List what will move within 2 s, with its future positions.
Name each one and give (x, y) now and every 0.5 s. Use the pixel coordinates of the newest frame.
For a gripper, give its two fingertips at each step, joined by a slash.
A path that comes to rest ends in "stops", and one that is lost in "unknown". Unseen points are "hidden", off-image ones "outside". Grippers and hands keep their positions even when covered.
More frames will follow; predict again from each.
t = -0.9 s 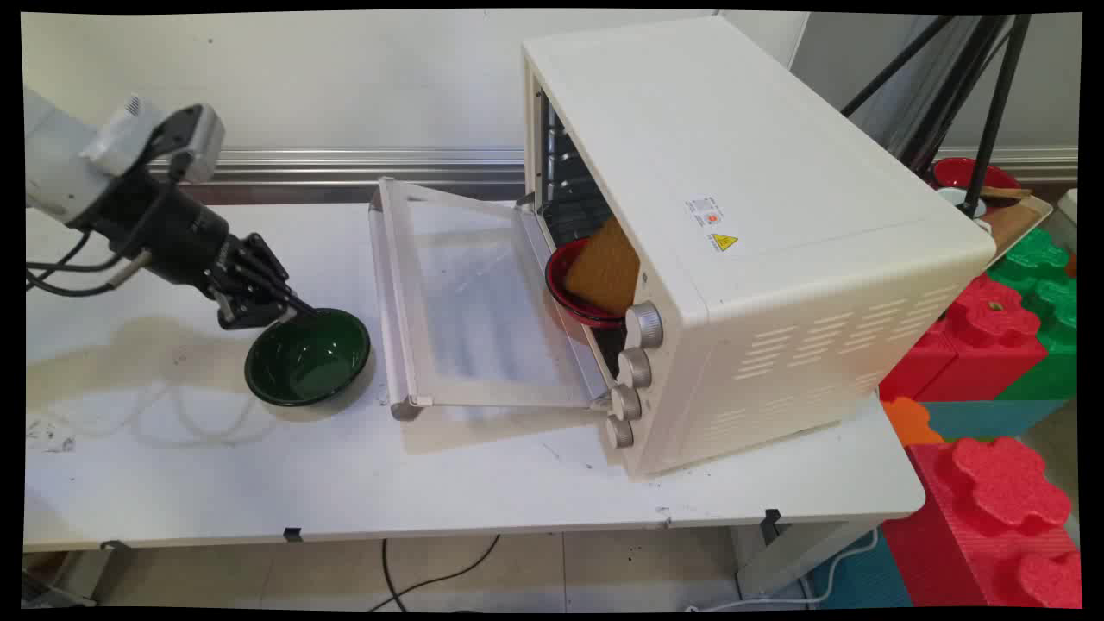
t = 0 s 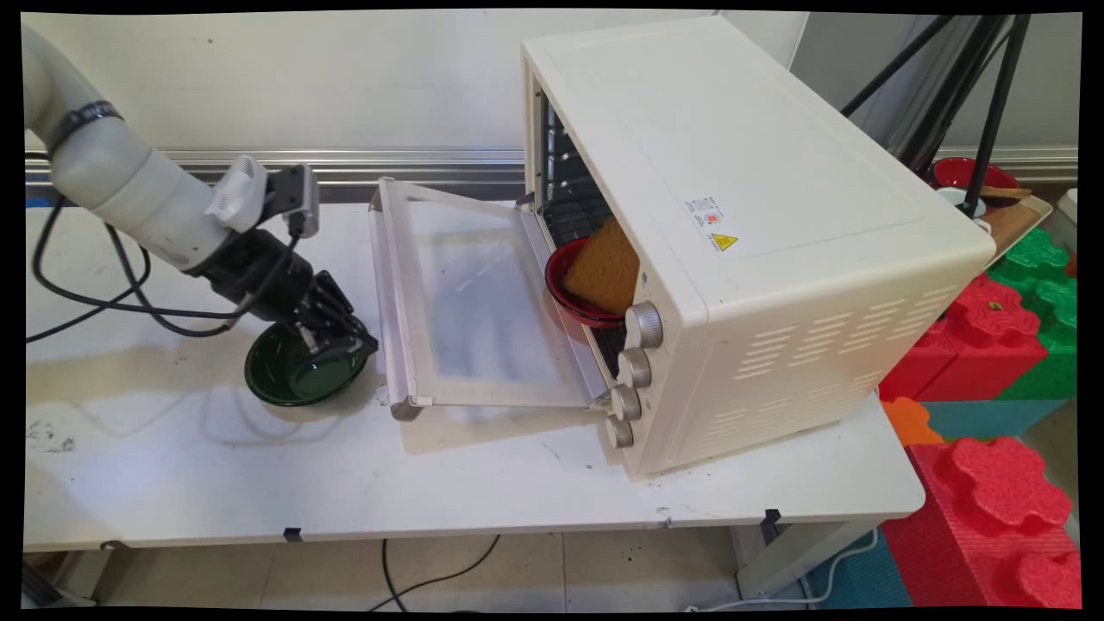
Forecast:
glass oven door with handle: (478, 297) (482, 292) (488, 278) (503, 265) (517, 253)
black robot gripper: (373, 348)/(376, 342) (388, 348)/(392, 341) (392, 317)/(395, 309) (409, 279)/(413, 270) (426, 240)/(431, 231)

